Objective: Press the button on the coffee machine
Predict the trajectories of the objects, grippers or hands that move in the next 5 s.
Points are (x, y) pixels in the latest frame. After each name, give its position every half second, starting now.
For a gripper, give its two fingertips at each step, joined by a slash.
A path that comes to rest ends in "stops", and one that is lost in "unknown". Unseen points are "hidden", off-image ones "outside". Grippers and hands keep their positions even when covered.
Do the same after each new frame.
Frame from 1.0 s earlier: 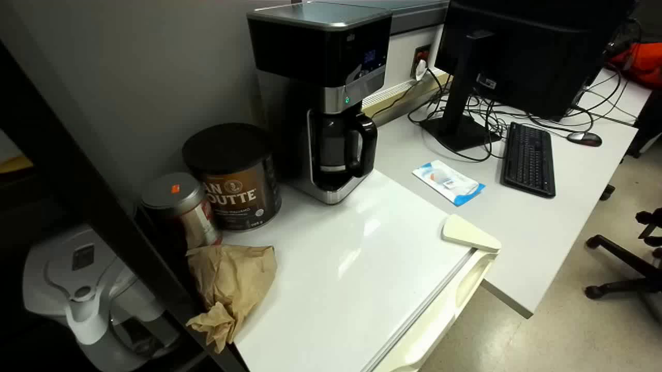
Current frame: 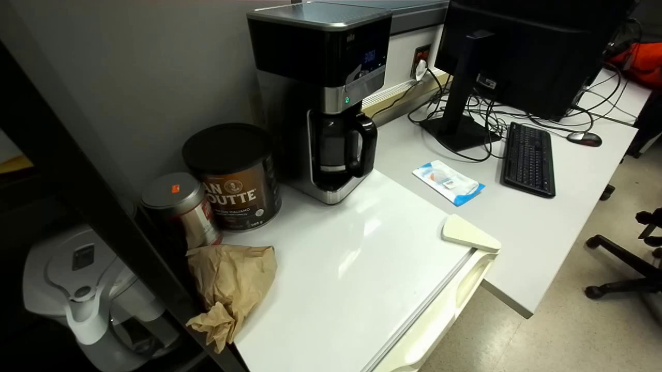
gripper: outside outside outside (612, 49)/(612, 50) (528, 65)/(528, 65) (456, 79)/(456, 79) (412, 97)/(412, 97) (388, 107)/(388, 107) (369, 104)/(369, 105) (359, 103)/(359, 103) (354, 103)/(354, 103)

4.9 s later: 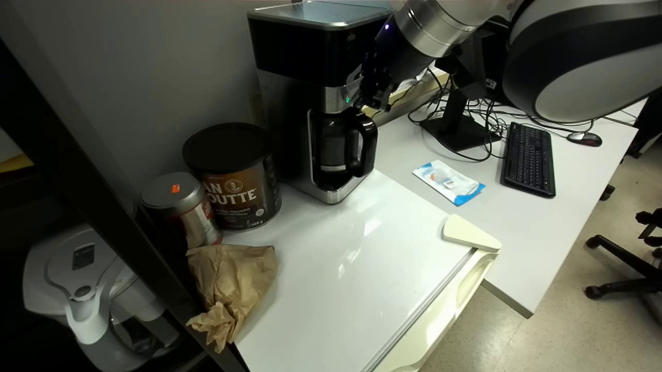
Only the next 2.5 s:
gripper: (355, 103)/(355, 103) (352, 105)/(352, 105) (350, 105)/(350, 106) (349, 105)/(348, 106) (373, 111)/(373, 111) (419, 110)/(419, 110)

